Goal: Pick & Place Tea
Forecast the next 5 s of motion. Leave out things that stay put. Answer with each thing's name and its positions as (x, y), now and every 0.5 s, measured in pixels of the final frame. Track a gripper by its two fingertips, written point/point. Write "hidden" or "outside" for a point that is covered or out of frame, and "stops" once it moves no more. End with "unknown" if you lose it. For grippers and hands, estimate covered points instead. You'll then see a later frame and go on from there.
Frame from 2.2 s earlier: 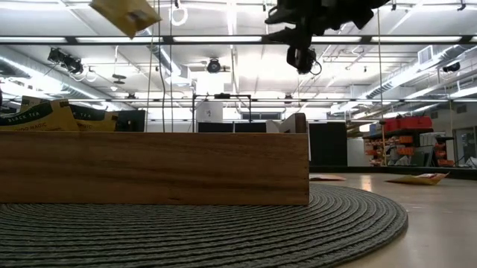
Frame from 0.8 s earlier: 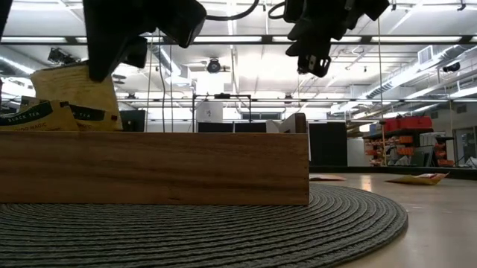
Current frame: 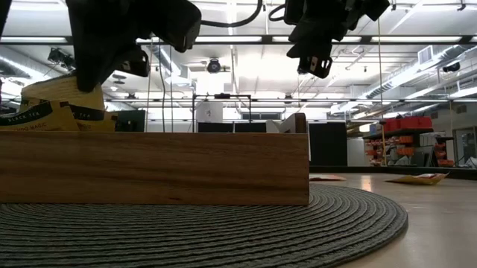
yellow tea packet: (66, 121) (64, 132) (63, 135) (66, 135) stops
robot's left gripper: (86, 91)/(86, 91) (85, 107)/(84, 107) (88, 111)/(86, 109) (89, 114)/(77, 103) (110, 80)/(92, 65) (181, 44)/(183, 39) (197, 36)/(199, 32) (209, 32)/(212, 26) (212, 33)/(217, 26) stops
robot's right gripper: (290, 42)/(288, 56) (292, 44)/(290, 58) (294, 45)/(292, 60) (300, 50)/(298, 64) (312, 65)/(311, 77) (338, 105)/(342, 109) (366, 116)/(374, 116) (400, 141)/(414, 143) (404, 162)/(433, 167) (412, 180)/(438, 186) (415, 176)/(416, 176)

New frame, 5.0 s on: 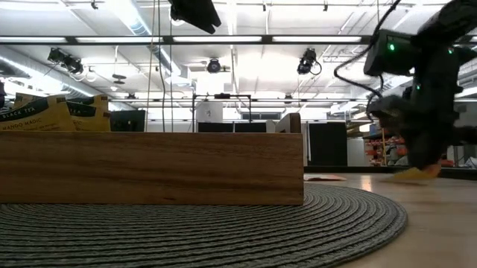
yellow tea packet: (413, 174) (315, 45) hidden hidden hidden hidden hidden (201, 19) (146, 49) (124, 72) (102, 87)
robot's left gripper: (213, 33)/(218, 26) (225, 18)/(225, 15) outside outside outside outside outside (188, 24)/(188, 23) (130, 42)/(130, 42) (94, 64)/(94, 64) (24, 74)/(24, 74)
robot's right gripper: (415, 176)/(416, 176) (316, 52)/(316, 52) outside outside outside outside outside outside/(269, 7) (268, 27)/(271, 47) (282, 38)/(284, 57) (289, 30)/(289, 51)

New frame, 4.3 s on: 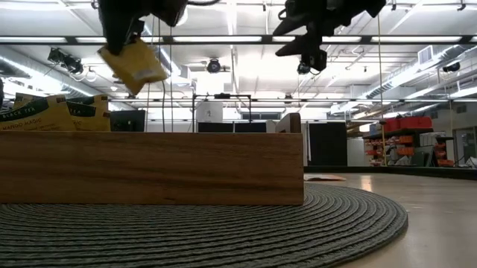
yellow tea packet: (69, 136) (68, 137) (67, 137) (66, 138) (61, 138) stops
yellow tea packet: (133, 65) (111, 81) (90, 96) (72, 108) (65, 118) (62, 123) stops
robot's left gripper: (113, 55)/(113, 54) (52, 76)/(52, 76) (30, 76)/(30, 76) (45, 84)/(45, 84) (41, 99)/(41, 99) (52, 102)/(47, 98) (74, 81)/(56, 66) (154, 49)/(152, 46) (172, 63)/(179, 63) (163, 109)/(168, 110) (137, 143)/(144, 143)
robot's right gripper: (274, 36)/(276, 55) (287, 34)/(287, 54) (289, 31)/(288, 51) (288, 32)/(288, 51) (288, 32)/(288, 51) (288, 33)/(289, 52) (295, 43)/(295, 61) (284, 62)/(289, 76) (278, 57)/(284, 72) (275, 54)/(284, 69) (275, 53)/(284, 69)

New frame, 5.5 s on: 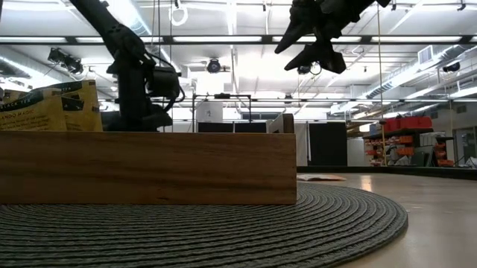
orange and white tea packet: hidden hidden hidden hidden (169, 90) (173, 80) (177, 70) (179, 66) (180, 65) (205, 56) (215, 50)
robot's left gripper: (135, 163)/(142, 163) (132, 174)/(139, 173) (138, 173)/(138, 173) (147, 127)/(147, 127) (165, 92)/(165, 92) (168, 78)/(168, 78) (169, 77)/(169, 77) (172, 73)/(172, 73) (173, 72)/(173, 72) (167, 61)/(171, 58) (162, 64)/(169, 57)
robot's right gripper: (275, 53)/(284, 69) (275, 53)/(284, 69) (275, 53)/(284, 69) (263, 37)/(270, 55) (233, 32)/(240, 49) (205, 40)/(214, 54) (188, 48)/(197, 62) (181, 48)/(189, 61) (183, 51)/(184, 52) (206, 47)/(206, 47) (219, 33)/(219, 33)

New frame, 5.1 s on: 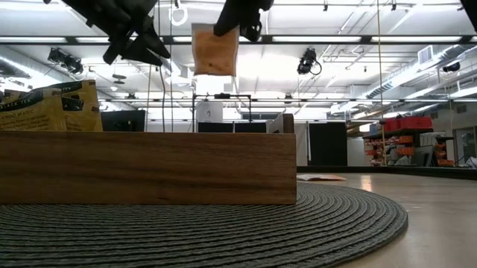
orange and white tea packet: (215, 50) (219, 54) (222, 64) (224, 85) (227, 105) (227, 129) (228, 136) stops
robot's left gripper: (162, 64)/(169, 57) (160, 71)/(167, 63) (159, 64)/(163, 50) (155, 58)/(159, 41) (157, 55)/(160, 39) (160, 53)/(162, 36) (159, 53)/(162, 36) (161, 52)/(163, 35) (164, 55)/(165, 40) (164, 56)/(165, 42) (175, 41)/(176, 25)
robot's right gripper: (218, 36)/(218, 36) (216, 43)/(216, 43) (229, 23)/(229, 23) (226, 57)/(226, 57) (226, 87)/(226, 88) (227, 113)/(227, 114) (237, 82)/(233, 93) (279, 71)/(285, 76) (302, 120)/(314, 120) (318, 166)/(333, 165) (326, 184)/(331, 184)

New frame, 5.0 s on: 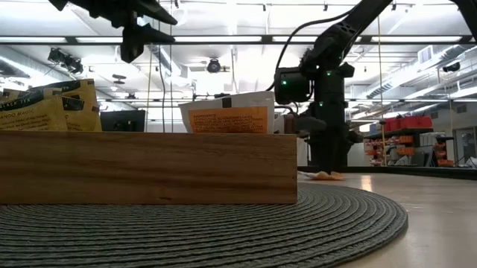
orange and white tea packet: (320, 176) (306, 134) (254, 16) (223, 10) (216, 2) (216, 2) (216, 2) (214, 4) (210, 13) (205, 26) (202, 34)
robot's left gripper: (175, 41)/(176, 25) (179, 32)/(179, 18) outside outside outside outside outside outside (193, 10)/(192, 10) (192, 22)/(192, 22) (190, 29)/(190, 29)
robot's right gripper: (326, 184)/(331, 184) (308, 148)/(309, 149) (254, 27)/(254, 27) (224, 16)/(224, 16) (213, 3)/(213, 3) (214, 1)/(214, 1) (214, 1)/(214, 1) (212, 4)/(213, 6) outside/(217, 13) outside/(219, 11) outside/(211, 8)

